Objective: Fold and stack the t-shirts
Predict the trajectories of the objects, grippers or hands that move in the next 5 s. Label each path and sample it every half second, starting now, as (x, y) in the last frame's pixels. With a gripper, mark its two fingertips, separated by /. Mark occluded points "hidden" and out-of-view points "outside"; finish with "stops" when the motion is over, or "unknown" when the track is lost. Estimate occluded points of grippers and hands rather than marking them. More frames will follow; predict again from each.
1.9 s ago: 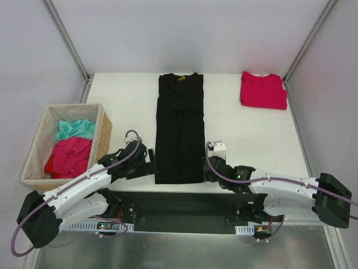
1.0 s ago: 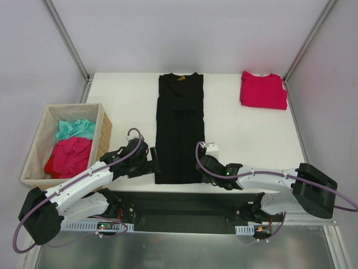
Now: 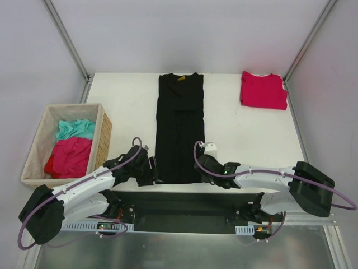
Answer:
black t-shirt: (180, 129) (180, 129) (180, 129) (180, 129) (180, 127) (180, 119) (180, 114) (180, 111) (181, 109) stops
robot's left gripper: (154, 182)/(163, 179) (154, 184)/(160, 181) (154, 181)/(160, 179) (157, 180)/(158, 179) (157, 178)/(157, 178) (160, 151)/(160, 151) (159, 131)/(159, 131) (158, 120)/(158, 120) (161, 113)/(161, 112) stops
robot's right gripper: (202, 174)/(203, 174) (202, 174)/(202, 174) (202, 174)/(202, 174) (202, 174)/(203, 174) (202, 173)/(203, 173) (200, 157)/(200, 157) (203, 134)/(203, 134) (201, 128)/(201, 128) (202, 115)/(203, 115) stops

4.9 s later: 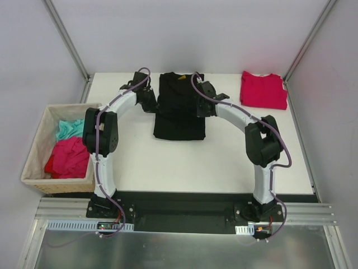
robot's left gripper: (160, 111)/(161, 111) (152, 110)/(167, 103) (152, 113)/(168, 107) (154, 120)/(171, 114) (158, 109)/(174, 104) (158, 110)/(174, 104) (156, 108)/(173, 102) (159, 110)/(175, 104) (162, 125)/(178, 119) stops
robot's right gripper: (201, 115)/(201, 115) (194, 111)/(207, 110) (190, 116)/(204, 114) (188, 124)/(200, 121) (191, 111)/(203, 110) (191, 113)/(203, 112) (185, 112)/(197, 110) (185, 117)/(196, 116) (186, 112)/(198, 110) (187, 113)/(198, 113) (188, 119)/(200, 117)

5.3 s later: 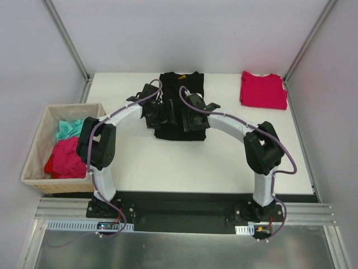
black t-shirt: (181, 108) (181, 109) (180, 116) (180, 127) stops
robot's left gripper: (161, 128)/(177, 123) (161, 132)/(178, 128) (162, 140)/(179, 137) (159, 156)/(177, 155) (152, 148)/(170, 147) (144, 166)/(163, 165) (150, 163)/(167, 161) stops
robot's right gripper: (187, 129)/(199, 127) (187, 136)/(198, 135) (187, 143)/(198, 140) (188, 160)/(200, 157) (200, 155)/(213, 151) (207, 168)/(218, 163) (202, 165)/(212, 161) (196, 165)/(206, 161) (209, 160)/(219, 159) (202, 160)/(212, 160) (201, 155)/(210, 155)

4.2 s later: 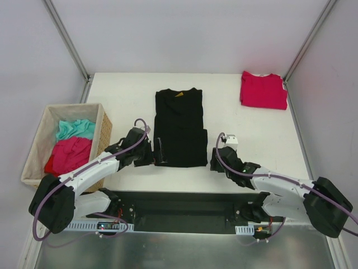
robot's left gripper: (149, 162)/(166, 160) (150, 162)/(167, 159) (151, 162)/(167, 159) (151, 163)/(167, 159) (151, 164)/(168, 160) (151, 163)/(168, 160) (150, 164)/(166, 160) (150, 165)/(158, 162) (149, 164)/(154, 162) (147, 164)/(151, 163) (149, 162)/(153, 160)
robot's right gripper: (210, 162)/(221, 162) (198, 159)/(207, 160) (203, 156)/(212, 157) (196, 158)/(204, 160) (194, 162)/(200, 163) (196, 165)/(200, 165) (198, 166)/(199, 166) stops

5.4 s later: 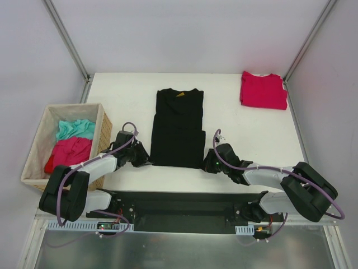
robot's left gripper: (152, 162)/(153, 161) (151, 161)/(151, 161) (155, 156)/(156, 156) (150, 155)/(151, 155) (147, 148)/(148, 148) (151, 130)/(152, 130) (153, 124)/(154, 124) (149, 118)/(150, 118) (149, 114)/(150, 114) (148, 114)/(148, 114) (141, 136)/(142, 136)
robot's right gripper: (199, 166)/(199, 166) (202, 162)/(202, 162) (201, 162)/(202, 162) (207, 163)/(208, 163) (210, 153)/(210, 153) (215, 136)/(215, 136) (213, 128)/(214, 128) (208, 118)/(208, 118) (204, 116)/(205, 116) (203, 117)/(203, 117) (192, 142)/(193, 142)

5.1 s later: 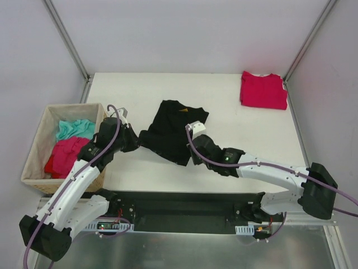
black t-shirt: (173, 132) (177, 142) (180, 148) (183, 153) (185, 152) (182, 142) (181, 133) (182, 124) (184, 118) (186, 104) (184, 96)
robot's left gripper: (140, 141)/(141, 141) (146, 151)/(146, 151) (152, 173)/(152, 173) (154, 182)/(155, 182) (163, 175)/(164, 175) (156, 151)/(156, 151) (152, 133)/(153, 133) (156, 112)/(157, 112) (162, 102)/(163, 102) (160, 93)/(160, 93) (157, 82)/(157, 82)
robot's right gripper: (192, 152)/(192, 152) (191, 179)/(191, 179) (200, 190)/(201, 190) (207, 193)/(207, 193) (208, 189)/(208, 189) (210, 160)/(210, 160) (203, 135)/(203, 135) (204, 118)/(205, 118) (209, 109)/(210, 109) (209, 92)/(209, 92) (210, 92)/(210, 92)

